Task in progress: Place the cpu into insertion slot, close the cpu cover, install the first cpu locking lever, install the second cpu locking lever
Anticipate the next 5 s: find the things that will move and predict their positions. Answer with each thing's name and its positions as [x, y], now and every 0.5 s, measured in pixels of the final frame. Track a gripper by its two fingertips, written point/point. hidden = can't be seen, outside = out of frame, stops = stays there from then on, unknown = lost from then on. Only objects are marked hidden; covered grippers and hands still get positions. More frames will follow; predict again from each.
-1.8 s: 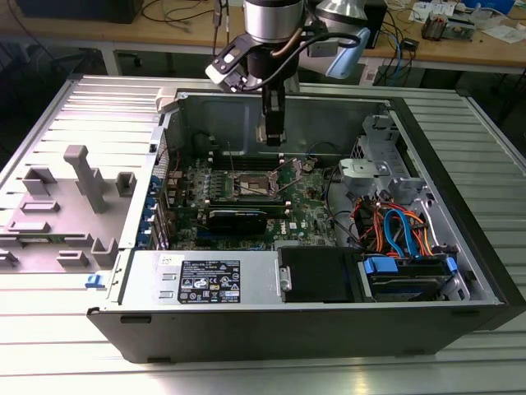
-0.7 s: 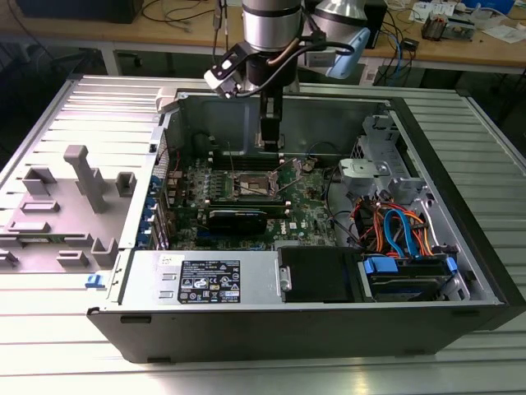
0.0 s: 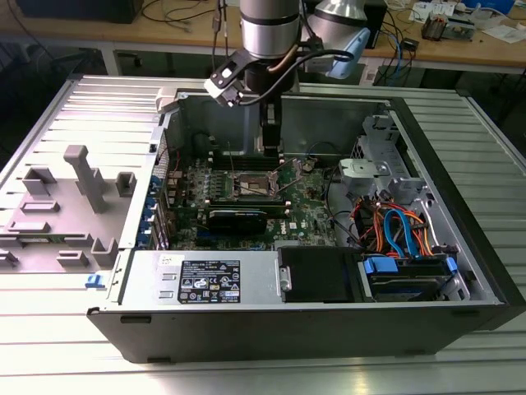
square silver CPU: [269, 147] [266, 150] [263, 153] [261, 156] [259, 158] [257, 160] [256, 162] [256, 163] [256, 163] [256, 166] [256, 170]
gripper: [271, 154]/[270, 138] [269, 157]/[268, 141] [264, 159]/[263, 142] [260, 161]/[260, 145] [259, 164]/[258, 147] [259, 168]/[258, 152] [259, 170]/[258, 154] [259, 171]/[258, 154] [259, 171]/[258, 154] [258, 174]/[258, 157] [258, 178]/[257, 162]

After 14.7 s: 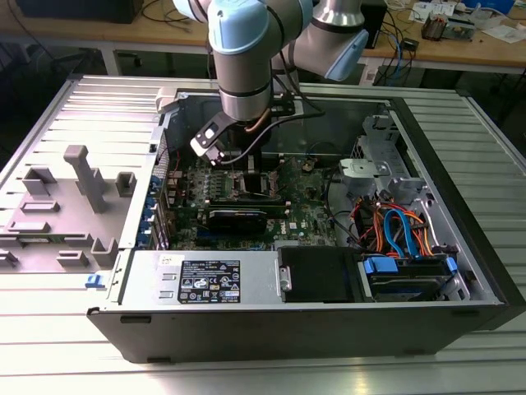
gripper: [255, 195]/[255, 176] [256, 194]/[256, 175] [257, 193]/[256, 175] [257, 193]/[256, 174] [258, 193]/[258, 175] [258, 193]/[258, 174] [258, 185]/[257, 172] [256, 177]/[256, 177] stops

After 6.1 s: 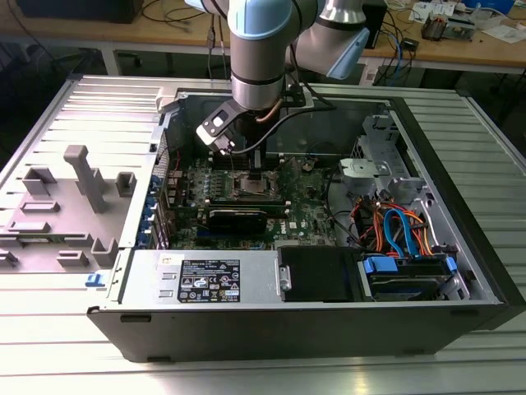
gripper: [255, 178]/[255, 178] [255, 178]/[255, 178] [255, 177]/[255, 177] [255, 175]/[255, 175] [255, 173]/[255, 172] [255, 171]/[255, 171] [255, 169]/[255, 168] [256, 166]/[256, 166] stops

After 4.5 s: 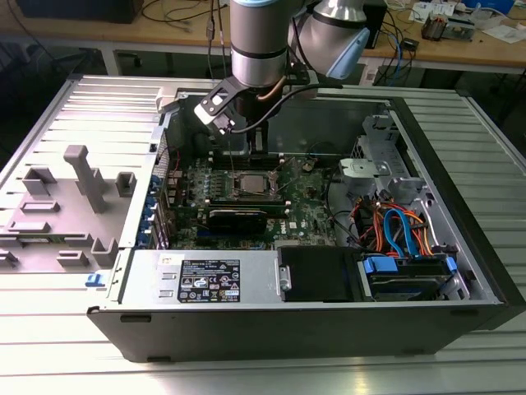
gripper: [256, 164]/[256, 164] [256, 164]/[256, 164] [256, 164]/[256, 164] [256, 163]/[256, 162] [256, 159]/[256, 159] [256, 159]/[256, 158] [260, 159]/[260, 158] [265, 159]/[265, 159] stops

